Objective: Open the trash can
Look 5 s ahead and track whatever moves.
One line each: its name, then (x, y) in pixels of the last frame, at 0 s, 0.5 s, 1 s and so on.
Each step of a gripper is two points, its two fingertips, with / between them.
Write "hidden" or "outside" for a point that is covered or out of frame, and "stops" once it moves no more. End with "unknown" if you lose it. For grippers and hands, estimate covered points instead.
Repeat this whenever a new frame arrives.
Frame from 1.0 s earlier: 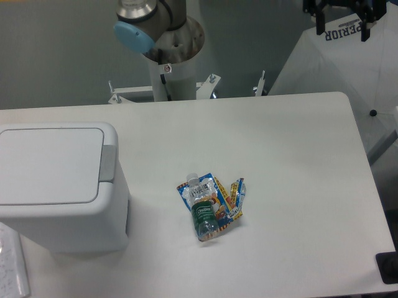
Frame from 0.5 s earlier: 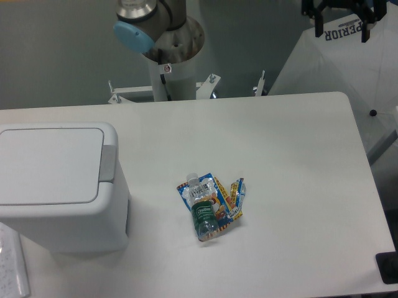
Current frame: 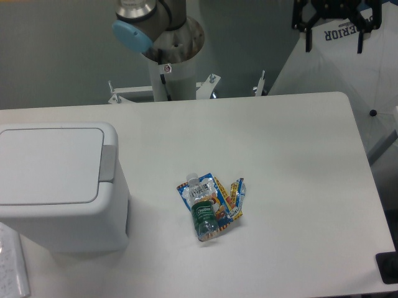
white trash can lid: (49, 166) (49, 166) (49, 166) (49, 166) (49, 166) (49, 166) (49, 166) (49, 166) (49, 166) (49, 166) (6, 142)
gripper: (356, 54)/(307, 55) (336, 100)/(286, 99) (315, 119)/(268, 123) (267, 142)/(221, 142) (217, 156)/(170, 152) (183, 170)/(136, 163) (172, 181)/(124, 176) (161, 183)/(113, 178) stops

